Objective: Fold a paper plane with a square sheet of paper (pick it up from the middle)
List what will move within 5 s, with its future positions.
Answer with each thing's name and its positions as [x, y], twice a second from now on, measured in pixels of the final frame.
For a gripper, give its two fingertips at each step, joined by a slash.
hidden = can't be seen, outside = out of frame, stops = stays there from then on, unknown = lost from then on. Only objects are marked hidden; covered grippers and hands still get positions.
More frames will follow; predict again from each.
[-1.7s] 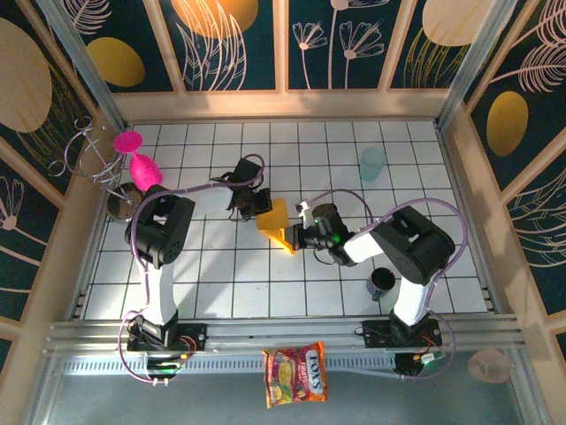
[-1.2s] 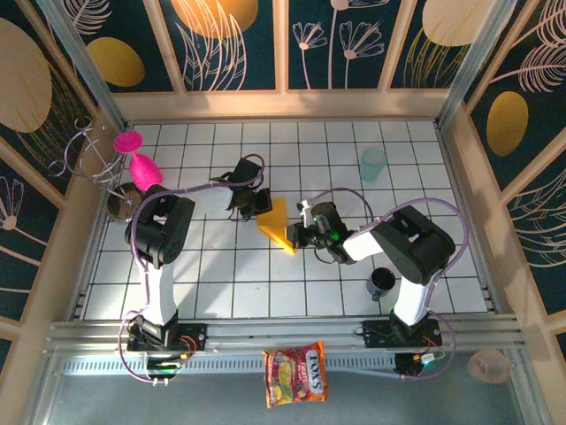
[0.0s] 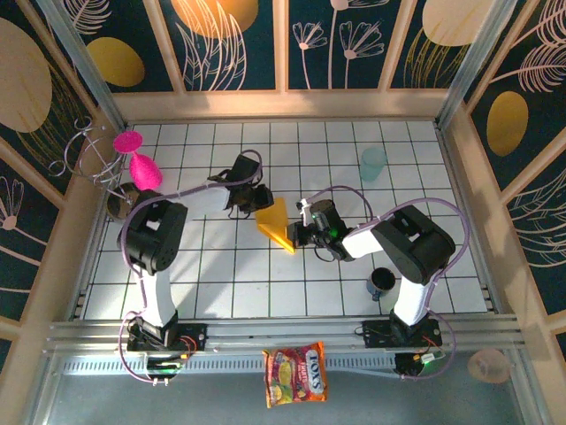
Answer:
robot's left gripper: [264, 204]/[269, 202] [267, 221]/[269, 220] [273, 228]/[274, 226] [272, 229]/[274, 228] [270, 233]/[271, 232] stops
robot's right gripper: [287, 229]/[287, 229] [287, 229]/[287, 229] [286, 229]/[286, 229] [286, 229]/[286, 228] [286, 228]/[286, 228] [286, 228]/[286, 228] [288, 213]/[296, 214] [278, 230]/[278, 230] [275, 231]/[275, 231] [280, 239]/[280, 239] [279, 241]/[279, 241]

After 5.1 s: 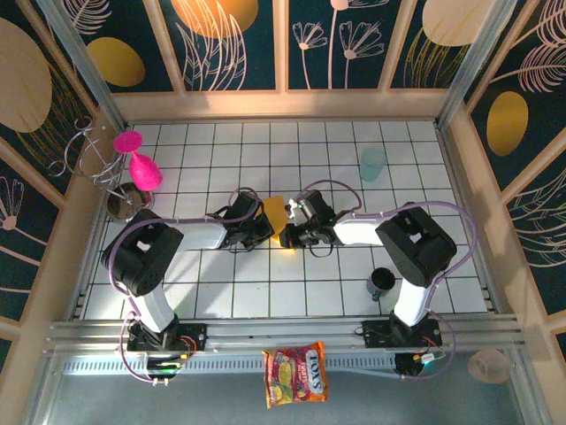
robot's left gripper: [270, 233]/[270, 233] [269, 233]/[270, 233] [269, 233]/[270, 233] [270, 233]/[270, 233] [269, 233]/[270, 232] [273, 222]/[275, 221] [280, 236]/[281, 236] [279, 240]/[280, 239] [268, 231]/[268, 231] [252, 220]/[252, 219] [244, 209]/[248, 207]
robot's right gripper: [280, 242]/[280, 242] [282, 243]/[282, 243] [286, 247]/[287, 247] [293, 245]/[293, 245] [287, 243]/[288, 242] [287, 242]/[287, 242] [287, 242]/[287, 242] [288, 242]/[288, 242] [288, 241]/[289, 241] [289, 239]/[289, 239] [281, 225]/[286, 225]

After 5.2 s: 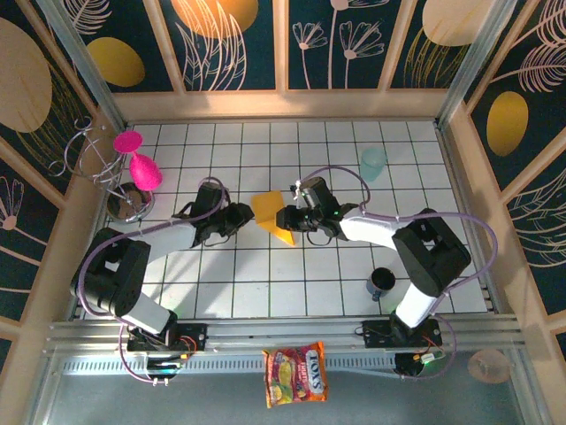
orange sheet of paper: [272, 216] [272, 216] [272, 216] [272, 215] [272, 214] [270, 211] [268, 208] [266, 204] [264, 202] [261, 213] [262, 217]
robot's left gripper: [246, 220]/[252, 215] [256, 232]/[262, 226] [259, 229]/[263, 224] [264, 224]/[267, 219] [264, 221]/[267, 217] [265, 217]/[265, 216] [262, 205]/[262, 205] [263, 204]/[263, 203] [262, 204]/[263, 203] [245, 202]/[255, 192] [250, 220]/[253, 216]

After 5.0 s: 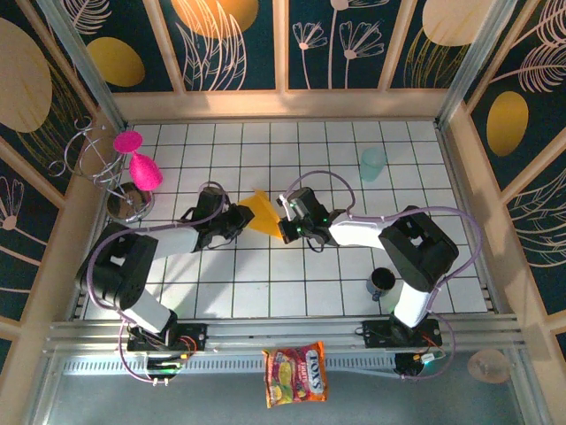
robot's left gripper: [249, 220]/[253, 216] [258, 222]/[260, 219] [258, 222]/[260, 219] [258, 222]/[260, 219] [258, 222]/[260, 218] [233, 215]/[237, 209] [229, 219]/[234, 213] [251, 228]/[254, 225] [259, 223]/[261, 222] stops
robot's right gripper: [281, 226]/[282, 225] [278, 225]/[283, 223] [276, 225]/[281, 222] [277, 227]/[281, 224] [278, 227]/[278, 227] [273, 235]/[274, 235] [270, 237]/[270, 237] [284, 235]/[284, 234] stops

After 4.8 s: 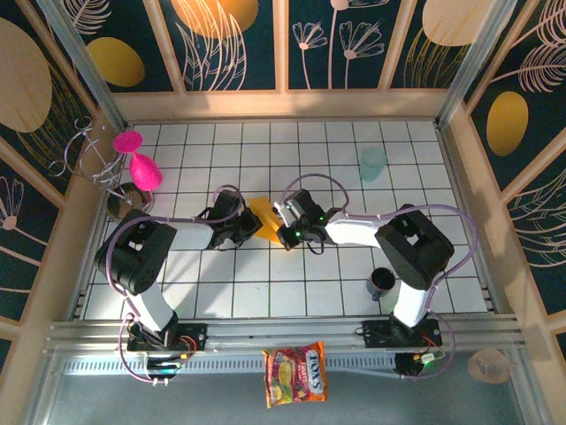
robot's left gripper: [259, 226]/[260, 225] [248, 213]/[252, 210] [255, 224]/[257, 222] [257, 227]/[259, 225] [257, 227]/[259, 225] [257, 227]/[259, 225] [246, 218]/[249, 215] [252, 219]/[257, 216] [258, 224]/[266, 218] stops

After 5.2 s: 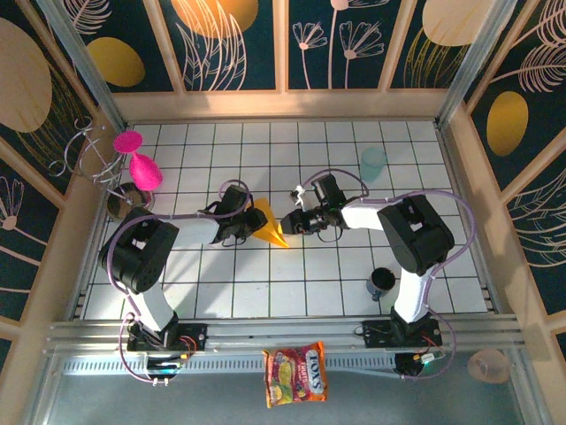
robot's left gripper: [257, 225]/[263, 221] [257, 225]/[263, 220] [257, 225]/[263, 220] [257, 225]/[263, 220] [256, 224]/[262, 220] [252, 218]/[258, 213] [264, 220]/[266, 218] [268, 221]/[271, 219] stops
robot's right gripper: [279, 230]/[284, 230] [273, 236]/[280, 234] [272, 235]/[278, 232] [272, 237]/[276, 234] [275, 236]/[275, 236] [275, 240]/[275, 240] [278, 239]/[278, 239] stops

